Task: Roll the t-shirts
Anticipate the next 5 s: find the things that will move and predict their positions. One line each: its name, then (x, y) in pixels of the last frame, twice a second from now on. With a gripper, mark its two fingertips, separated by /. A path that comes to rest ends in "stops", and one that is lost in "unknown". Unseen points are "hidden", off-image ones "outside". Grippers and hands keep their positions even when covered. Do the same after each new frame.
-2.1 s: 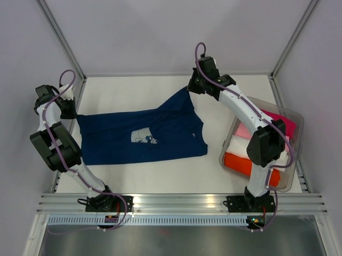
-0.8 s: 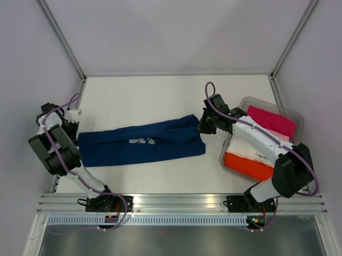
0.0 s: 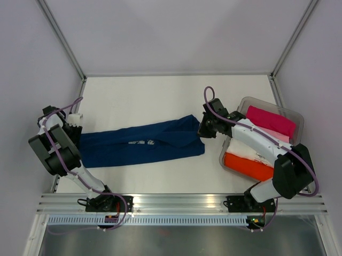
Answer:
robot's left gripper: (72, 147)/(79, 148) (96, 142)/(102, 144) (155, 138)/(157, 144) (176, 144)/(177, 149) (178, 142)/(179, 145) (179, 140)/(179, 142) (178, 142)/(178, 142) (178, 140)/(178, 140) (172, 139)/(172, 139) (164, 150)/(164, 150) (166, 145)/(166, 153)
robot's right gripper: (197, 135)/(197, 135) (192, 130)/(192, 130) (187, 121)/(187, 121) (185, 117)/(185, 117) (185, 118)/(185, 118) (185, 118)/(185, 118) (186, 120)/(186, 120) (187, 120)/(187, 120) (191, 125)/(191, 125) (192, 145)/(192, 145) (192, 146)/(192, 146)

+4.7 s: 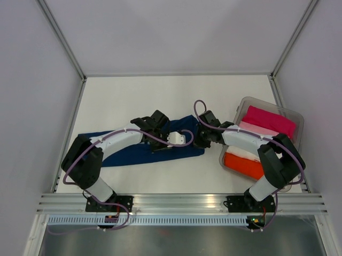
robot's left gripper: (163, 150)/(163, 150) (169, 145)/(168, 154) (170, 145)/(169, 152) (173, 148)/(171, 154) (171, 152)/(171, 152) (172, 150)/(171, 151) (172, 146)/(171, 149) (171, 150)/(171, 150) (167, 150)/(167, 150) (164, 153)/(164, 153) (164, 153)/(164, 153)

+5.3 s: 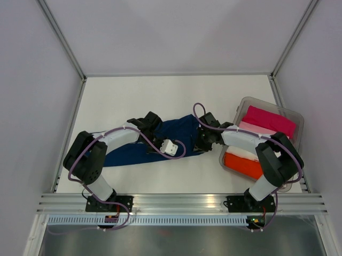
robot's left gripper: (163, 154)/(163, 154) (163, 154)/(163, 154) (163, 154)/(163, 154) (163, 155)/(163, 155) (163, 155)/(163, 155) (163, 155)/(163, 155) (163, 155)/(163, 155) (163, 153)/(161, 158) (165, 139)/(164, 145) (158, 129)/(160, 132) (156, 131)/(157, 133)
robot's right gripper: (192, 150)/(195, 151) (189, 116)/(193, 117) (191, 119)/(196, 120) (189, 118)/(191, 119) (190, 120)/(190, 120) (189, 116)/(189, 116) (189, 115)/(189, 115) (189, 116)/(190, 116) (195, 108)/(198, 109) (191, 143)/(191, 143) (189, 144)/(189, 144)

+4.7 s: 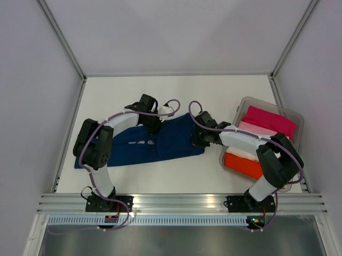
navy blue t-shirt: (144, 143) (144, 143) (144, 142) (144, 142) (144, 142) (144, 141) (143, 141) (139, 135) (138, 127) (140, 125) (143, 122)
robot's left gripper: (157, 130)/(158, 132) (155, 130)/(157, 132) (154, 129)/(155, 130) (156, 119)/(158, 122) (156, 136)/(158, 138) (155, 135)/(157, 137) (128, 117)/(132, 119) (104, 126)/(108, 127) (89, 131)/(93, 131) (85, 138)/(90, 138) (87, 142)/(92, 142)
robot's right gripper: (193, 145)/(193, 145) (186, 145)/(186, 145) (190, 152)/(190, 152) (179, 132)/(179, 132) (186, 137)/(186, 137) (190, 132)/(190, 132) (197, 141)/(197, 141) (191, 129)/(191, 129) (193, 108)/(194, 109) (189, 110)/(192, 112) (190, 97)/(190, 97)

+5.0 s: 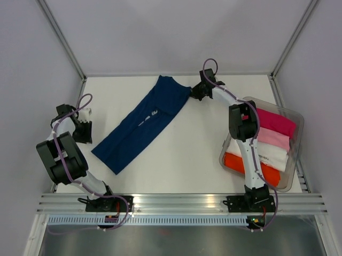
navy blue t-shirt: (143, 122) (148, 119) (148, 119) (148, 119) (148, 119) (152, 121) (161, 123) stops
robot's left gripper: (87, 142)/(92, 142) (99, 147)/(103, 147) (93, 140)/(97, 140) (89, 135)/(94, 135) (88, 136)/(93, 136) (91, 136)/(95, 136) (111, 133)/(115, 135) (131, 152)/(133, 161) (139, 165)/(138, 177) (139, 168)/(138, 178) (139, 170)/(138, 174)
robot's right gripper: (190, 94)/(190, 94) (193, 86)/(196, 89) (166, 110)/(171, 110) (125, 165)/(127, 159) (126, 168)/(128, 163) (142, 169)/(142, 169) (169, 172)/(169, 171) (171, 168)/(173, 162) (179, 174)/(180, 166) (179, 178)/(179, 171) (174, 178)/(174, 174)

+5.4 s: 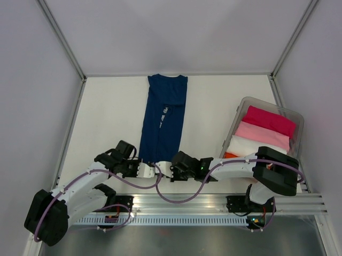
robot's left gripper: (138, 172)/(138, 172) (139, 175)/(139, 175) (141, 175)/(141, 175) (142, 163)/(142, 163) (142, 156)/(142, 156) (140, 143)/(142, 146) (148, 155)/(147, 167) (151, 157)/(149, 168) (150, 162)/(147, 174) (150, 166)/(149, 170) (150, 166)/(150, 166)
robot's right gripper: (173, 174)/(173, 174) (175, 180)/(175, 180) (177, 170)/(177, 170) (179, 163)/(179, 163) (180, 158)/(180, 158) (180, 156)/(180, 156) (180, 155)/(180, 155) (180, 155)/(180, 155) (180, 155)/(180, 155) (180, 154)/(182, 152) (181, 161)/(183, 153)

